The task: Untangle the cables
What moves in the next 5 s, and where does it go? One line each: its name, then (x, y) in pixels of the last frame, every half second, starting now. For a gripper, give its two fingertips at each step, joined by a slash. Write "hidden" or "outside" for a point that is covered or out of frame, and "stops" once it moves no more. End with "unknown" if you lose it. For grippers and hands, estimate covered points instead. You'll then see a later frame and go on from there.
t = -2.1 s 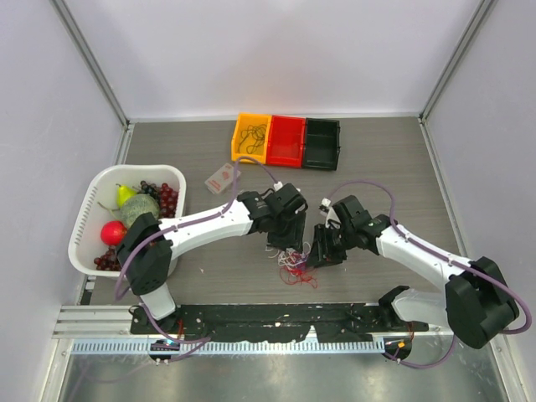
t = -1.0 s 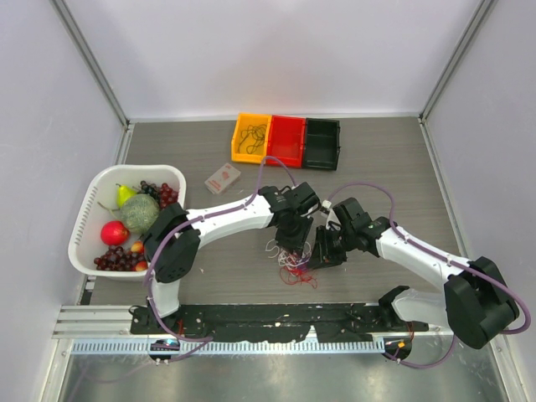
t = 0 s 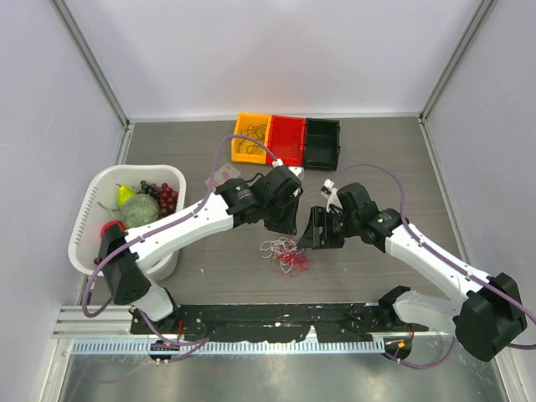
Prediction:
long red cable: (291, 260) (291, 229) (291, 196) (291, 189) (292, 181) (290, 180) (287, 182) (282, 176) (246, 168) (255, 183) (262, 192)
purple cable: (300, 252) (292, 237) (287, 227) stops
white cable: (280, 251) (275, 234) (280, 250) (279, 250) (279, 249) (279, 250) stops
short red cable: (291, 265) (285, 237) (290, 262) (285, 262) stops
robot's left gripper: (295, 232)/(295, 232) (307, 210)/(308, 210) (292, 141)/(292, 141) (295, 131)/(296, 131) (290, 115)/(290, 115) (291, 109)/(292, 109) (272, 89)/(272, 89) (234, 82)/(234, 82) (190, 84)/(191, 84) (252, 115)/(253, 115) (250, 127)/(250, 127)
robot's right gripper: (299, 246)/(312, 247) (289, 247)/(303, 249) (303, 259)/(320, 262) (295, 207)/(312, 203) (284, 201)/(296, 198) (270, 216)/(278, 215) (290, 235)/(291, 235) (327, 245)/(327, 245) (340, 245)/(340, 245) (311, 218)/(326, 219) (298, 175)/(307, 170)

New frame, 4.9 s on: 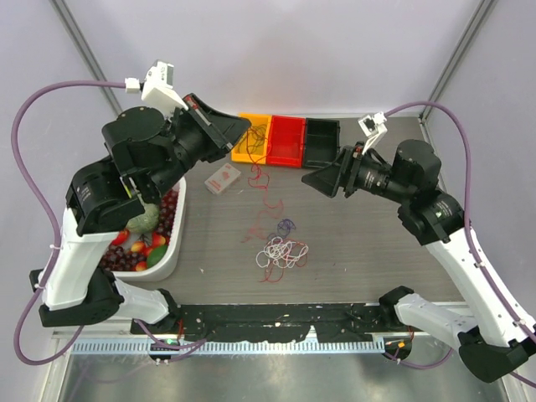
long red cable: (262, 193) (261, 189) (260, 185) (254, 183) (251, 181) (248, 192) (246, 193) (256, 178) (267, 126) (279, 109) (283, 115)
robot's left gripper: (248, 121)/(249, 121) (249, 121)/(249, 121) (246, 116)/(246, 116) (244, 112)/(244, 112) (241, 109)/(242, 108) (216, 118)/(217, 117) (224, 165)/(224, 165) (224, 175)/(236, 167) (185, 188)/(211, 175) (184, 190)/(211, 184) (174, 185)/(205, 186)
robot's right gripper: (303, 178)/(314, 173) (278, 188)/(288, 183) (260, 200)/(271, 192) (246, 207)/(256, 199) (245, 194)/(251, 189) (242, 204)/(242, 204) (247, 164)/(247, 164) (251, 124)/(252, 124) (273, 86)/(273, 86) (279, 74)/(279, 74) (282, 85)/(282, 85)

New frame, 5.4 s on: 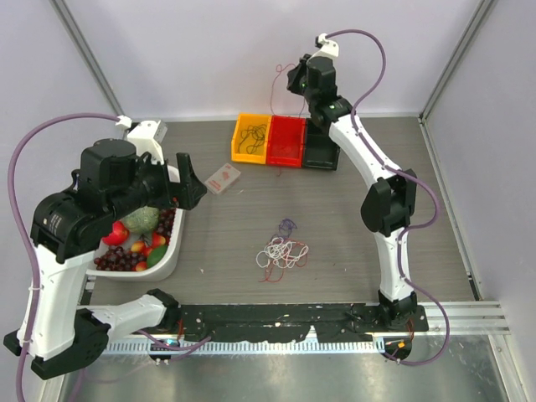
long red cable: (285, 120) (291, 94) (285, 98) (285, 98) (284, 104) (283, 107) (277, 123) (285, 131) (283, 137) (284, 143) (285, 145)
robot's right gripper: (290, 74)/(290, 74) (295, 52)/(295, 52) (288, 71)/(288, 71) (289, 43)/(289, 43) (286, 58)/(287, 58) (284, 70)/(284, 70) (282, 94)/(283, 94) (295, 103)/(295, 103) (284, 117)/(284, 117) (287, 144)/(287, 144) (281, 141)/(282, 141)

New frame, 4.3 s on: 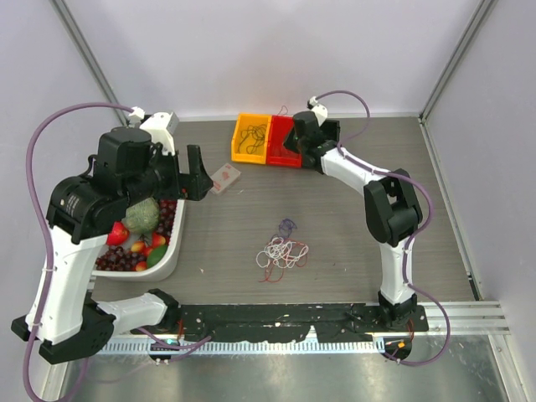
robot's left gripper: (178, 179)/(212, 182) (179, 178)/(213, 182) (180, 179)/(214, 182) (184, 181)/(217, 183) (186, 181)/(219, 184) (185, 182)/(218, 185) (188, 183)/(220, 186) (203, 203)/(232, 200) (251, 239)/(272, 234) (265, 247)/(286, 243) (255, 243)/(277, 238)
robot's right gripper: (285, 139)/(286, 139) (281, 138)/(281, 138) (282, 143)/(285, 144) (286, 136)/(303, 140) (296, 112)/(305, 117) (289, 123)/(296, 125) (285, 145)/(285, 145) (281, 132)/(295, 135) (296, 217)/(309, 218) (291, 229)/(302, 230) (284, 225)/(293, 224)

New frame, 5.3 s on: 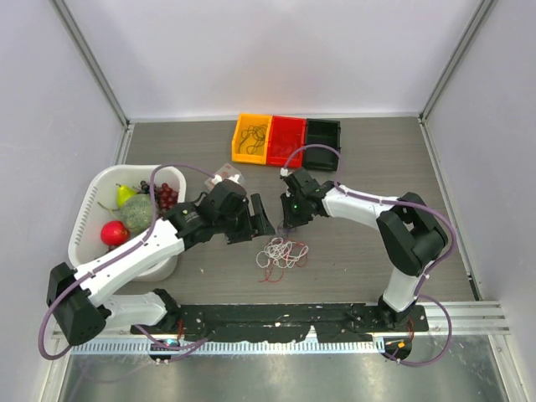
purple cable: (284, 229) (290, 192) (288, 172) (284, 162) (290, 148) (296, 136) (312, 131) (322, 131) (320, 140) (318, 145) (318, 147)
white cable: (281, 253) (284, 236) (286, 229) (286, 228) (288, 230) (291, 234) stops
short red cable: (283, 261) (285, 255) (285, 249) stops
robot's left gripper: (252, 237)/(273, 231) (251, 204)/(271, 195) (264, 184)/(281, 182) (280, 183)/(297, 191) (281, 216)/(283, 217) (251, 217)/(261, 219) (244, 189)/(265, 194) (223, 197)/(243, 205) (211, 185)/(236, 192) (240, 193)/(266, 195) (233, 198)/(258, 198)
robot's right gripper: (286, 226)/(289, 226) (291, 181)/(292, 181) (293, 156)/(293, 156) (286, 151)/(286, 151) (304, 110)/(304, 110) (299, 114)/(299, 114) (308, 102)/(308, 102) (327, 107)/(327, 107) (320, 135)/(322, 136) (322, 143)/(324, 144) (317, 134)/(331, 140)

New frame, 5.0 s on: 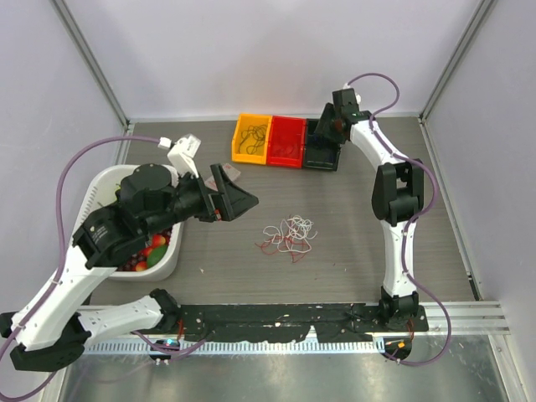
purple cable: (318, 147) (318, 147) (282, 123) (252, 123) (249, 140) hidden (250, 142) stops
robot's left gripper: (232, 198)/(257, 198) (214, 199)/(239, 198) (221, 191)/(250, 196) (202, 193)/(232, 201) (184, 190)/(217, 200) (187, 185)/(221, 199) (190, 188)/(224, 200) (223, 200)/(253, 205) (260, 223)/(285, 218) (263, 234)/(278, 228) (270, 235)/(270, 235)
robot's right gripper: (317, 134)/(331, 139) (317, 142)/(320, 144) (297, 109)/(297, 109) (249, 91)/(250, 91) (244, 116)/(245, 116) (239, 133)/(239, 133) (238, 140)/(245, 140) (249, 139)/(264, 141) (293, 193)/(308, 194) (301, 242)/(314, 244) (299, 241)/(312, 242)

